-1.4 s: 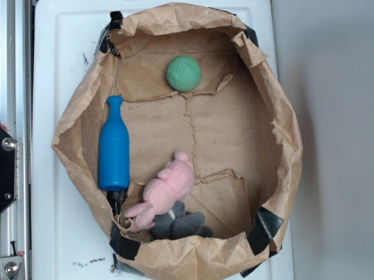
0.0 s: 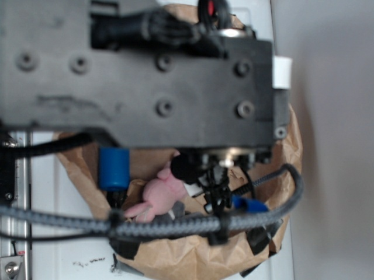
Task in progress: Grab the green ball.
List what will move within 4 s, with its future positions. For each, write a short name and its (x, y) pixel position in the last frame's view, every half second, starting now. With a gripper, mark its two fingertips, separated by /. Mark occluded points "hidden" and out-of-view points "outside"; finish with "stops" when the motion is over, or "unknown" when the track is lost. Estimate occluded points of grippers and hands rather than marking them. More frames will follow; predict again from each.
black robot gripper: (131, 102)/(190, 153) (131, 95)/(190, 141) (146, 92)/(199, 131) (157, 82)/(202, 117) (151, 64)/(193, 97) (149, 50)/(188, 79) (155, 54)/(187, 75) (160, 58)/(190, 78) (158, 62)/(189, 83)

